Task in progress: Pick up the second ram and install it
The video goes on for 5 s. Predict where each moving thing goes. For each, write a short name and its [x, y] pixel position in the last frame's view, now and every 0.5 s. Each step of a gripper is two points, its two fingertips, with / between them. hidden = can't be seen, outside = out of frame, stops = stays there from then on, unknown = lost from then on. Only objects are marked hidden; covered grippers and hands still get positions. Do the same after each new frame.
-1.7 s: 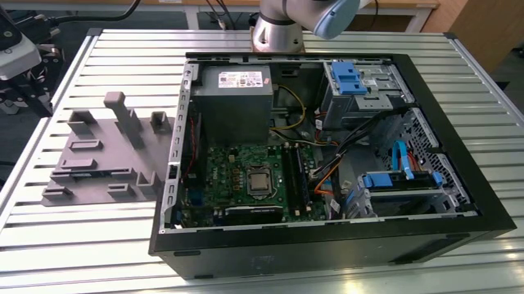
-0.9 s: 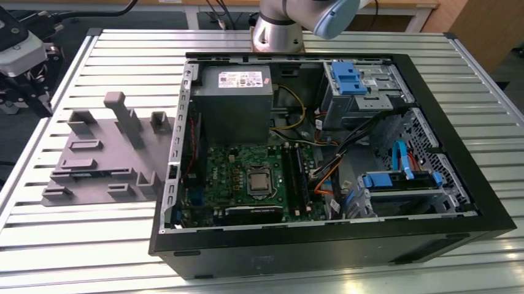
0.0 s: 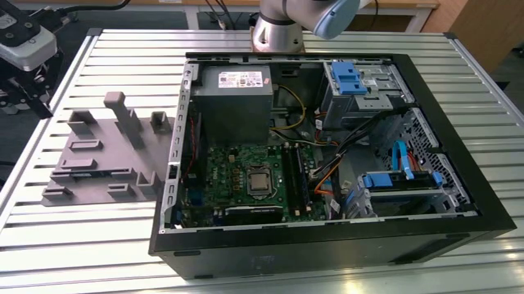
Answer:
gripper: [46, 116]/[46, 116] [46, 117]/[46, 117] [47, 118]/[46, 118] [47, 119]/[47, 119] [48, 121]/[48, 121] [49, 122]/[49, 123] [49, 124]/[49, 124] [50, 125]/[50, 125] [51, 127]/[51, 127] [56, 123]/[48, 133] [58, 123]/[48, 136]

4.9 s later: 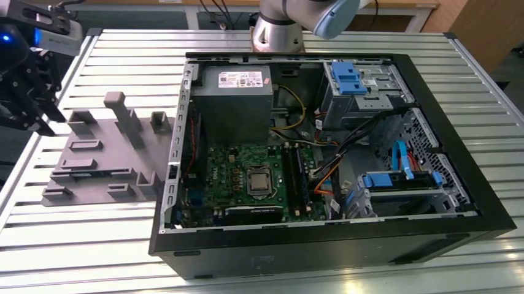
gripper: [58, 123]/[48, 136] [58, 125]/[50, 138] [60, 127]/[52, 141] [63, 131]/[55, 144] [65, 135]/[59, 148] [68, 139]/[62, 152] [71, 145]/[65, 158] [72, 147]/[66, 160] [75, 148]/[69, 163] [78, 150]/[71, 166] [78, 152]/[72, 168]

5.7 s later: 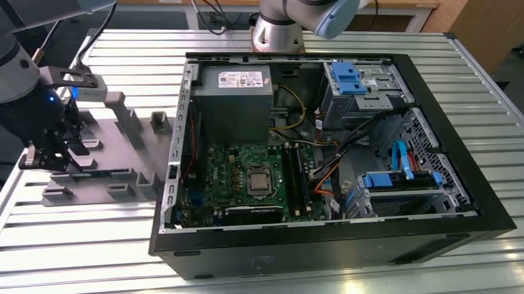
gripper: [82, 156]/[76, 172] [84, 159]/[78, 175] [85, 160]/[79, 176] [87, 161]/[81, 177] [88, 163]/[82, 179] [89, 164]/[83, 180] [90, 166]/[85, 181] [91, 167]/[85, 182] [91, 169]/[86, 181] stops

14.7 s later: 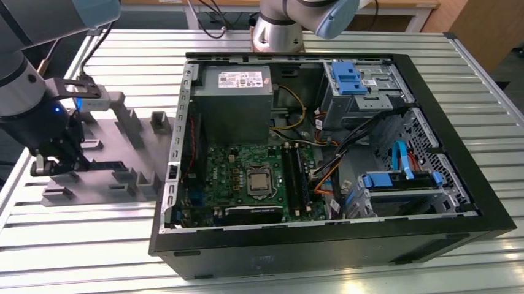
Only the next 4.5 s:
black RAM stick: [84, 167] [84, 165] [84, 165] [84, 164] [83, 163] [82, 162] [81, 161] [80, 160] [78, 157] [74, 151]
gripper: [83, 168]/[82, 170] [82, 167]/[81, 169] [82, 167]/[81, 168] [82, 166]/[81, 168] [81, 166]/[81, 168] [80, 163]/[79, 165] [80, 163]/[79, 165] [79, 162]/[78, 164] [76, 159]/[75, 161] [71, 153]/[70, 155]

